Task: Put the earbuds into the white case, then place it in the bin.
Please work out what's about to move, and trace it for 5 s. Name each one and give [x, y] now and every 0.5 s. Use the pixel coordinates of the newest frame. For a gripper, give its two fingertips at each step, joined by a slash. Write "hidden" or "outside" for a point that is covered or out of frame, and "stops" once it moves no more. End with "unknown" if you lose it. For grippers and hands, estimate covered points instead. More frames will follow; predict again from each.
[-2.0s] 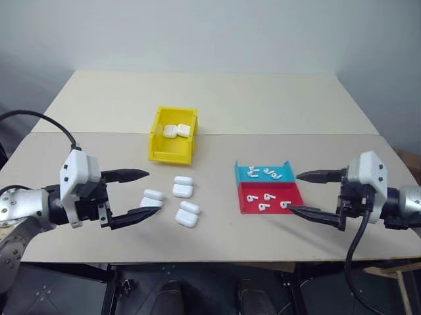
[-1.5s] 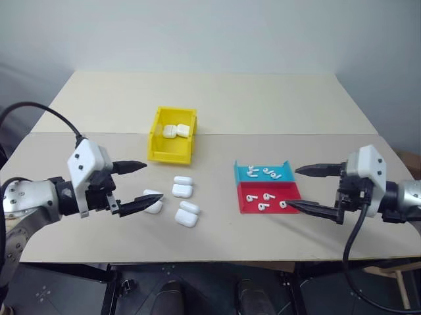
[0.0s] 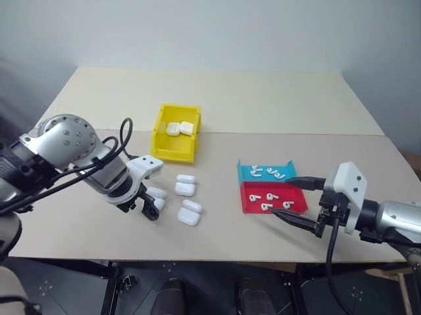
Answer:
white earbud case: [153, 199] [153, 199] [153, 199] [154, 199] [155, 197] [168, 176] [184, 151] [202, 157] [218, 178] stops
left gripper: [139, 201]/[157, 218] [140, 203]/[164, 211] [141, 201]/[164, 208] [143, 200]/[165, 205] [145, 200]/[165, 204] [162, 181]/[179, 187] [188, 146]/[199, 168] [214, 146]/[215, 179] [230, 165]/[230, 200] stops
right gripper: [284, 181]/[270, 210] [282, 183]/[266, 211] [279, 185]/[264, 213] [277, 184]/[263, 213] [277, 184]/[264, 213] [283, 178]/[268, 206] [297, 169]/[285, 198] [299, 176]/[293, 200] [293, 191]/[290, 207] [290, 197]/[286, 209] [288, 201]/[287, 209]

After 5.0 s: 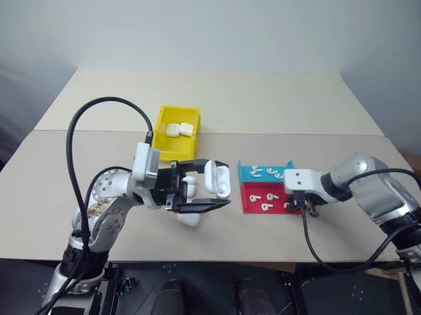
white earbud case: [218, 179] [228, 163] [243, 149] [242, 152] [241, 151] [241, 150] [217, 160] [206, 163] [201, 164] [199, 164] [198, 163]
white earbud: [288, 205] [285, 140] [244, 133] [245, 137] [245, 143] [246, 144] [222, 154] [211, 157] [205, 158] [203, 157] [202, 156]
left gripper: [229, 166]/[231, 201] [238, 152]/[240, 185] [250, 138]/[255, 169] [249, 140]/[254, 173] [250, 140]/[252, 172] [250, 140]/[252, 171] [228, 150]/[227, 182] [217, 153]/[218, 185] [211, 153]/[215, 186] [208, 153]/[213, 184] [207, 152]/[212, 184]
right gripper: [288, 201]/[287, 209] [283, 137]/[279, 144] [243, 129]/[237, 135] [245, 132]/[238, 140] [250, 131]/[239, 145] [266, 113]/[253, 128] [273, 153]/[268, 165] [272, 160]/[272, 171] [269, 161]/[272, 171] [266, 167]/[270, 174] [264, 169]/[268, 174]

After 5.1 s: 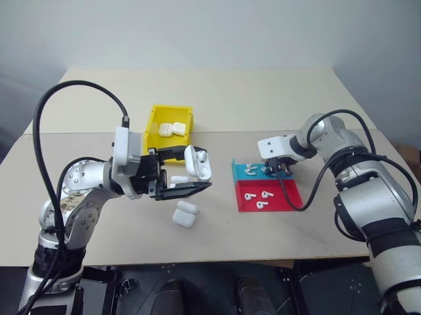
white earbud case: [197, 163] [199, 157] [212, 144] [225, 135] [225, 136] [224, 134] [232, 137] [242, 143] [229, 139] [190, 116] [164, 113]
white earbud: [202, 156] [203, 151] [216, 138] [229, 131] [230, 130] [228, 129] [236, 132] [247, 138] hidden hidden hidden
white earbud: [266, 171] [267, 151] [259, 118] [241, 120] [230, 135] [229, 138] [237, 143] [248, 148] hidden hidden hidden
left gripper: [207, 152]/[212, 184] [209, 146]/[214, 178] [221, 134]/[225, 165] [233, 127]/[236, 156] [234, 127]/[236, 156] [232, 125]/[236, 154] [239, 128]/[243, 156] [247, 133]/[250, 160] [229, 128]/[236, 153] [186, 108]/[201, 127] [159, 107]/[177, 119]
right gripper: [264, 169]/[268, 174] [265, 149]/[266, 154] [259, 117]/[255, 123] [241, 119]/[234, 127] [230, 132]/[224, 141] [236, 133]/[227, 153] [235, 125]/[227, 141] [229, 116]/[228, 120] [240, 135]/[239, 139] [256, 136]/[254, 139] [257, 142]/[256, 145]

